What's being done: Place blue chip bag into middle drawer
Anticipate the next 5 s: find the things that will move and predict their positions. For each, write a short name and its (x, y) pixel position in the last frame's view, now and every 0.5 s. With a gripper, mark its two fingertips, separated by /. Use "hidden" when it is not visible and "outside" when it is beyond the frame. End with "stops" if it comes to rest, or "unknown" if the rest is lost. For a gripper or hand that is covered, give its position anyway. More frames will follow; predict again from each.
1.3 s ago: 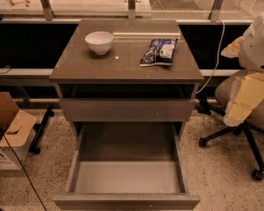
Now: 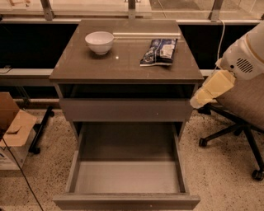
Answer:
blue chip bag: (160, 53) (160, 53) (160, 53) (160, 53) (160, 53) (160, 53) (160, 53) (160, 53) (159, 53) (160, 53) (167, 54)
robot gripper with yellow fingers: (193, 104)/(206, 80) (187, 96)/(197, 78) (180, 88)/(188, 76) (169, 78)/(175, 71) (150, 66)/(155, 60) (136, 57)/(141, 52) (137, 55)/(142, 50) (140, 54)/(146, 48) (145, 56)/(150, 48) (151, 57)/(156, 49) (159, 58)/(162, 49)

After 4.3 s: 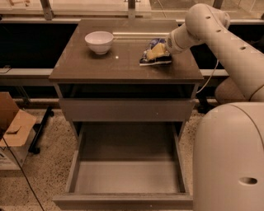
blue chip bag: (158, 52) (164, 54) (171, 55) (177, 68) (184, 104) (190, 139) (189, 152) (180, 157) (160, 169) (151, 174) (150, 173)
robot gripper with yellow fingers: (148, 56)/(153, 49) (157, 58)/(160, 49) (165, 59)/(166, 50) (174, 72)/(173, 62) (183, 108)/(181, 96) (192, 144)/(188, 131) (192, 157)/(188, 143) (182, 162)/(179, 148) (163, 174)/(160, 161) (153, 178)/(151, 167) (151, 176)/(150, 167)

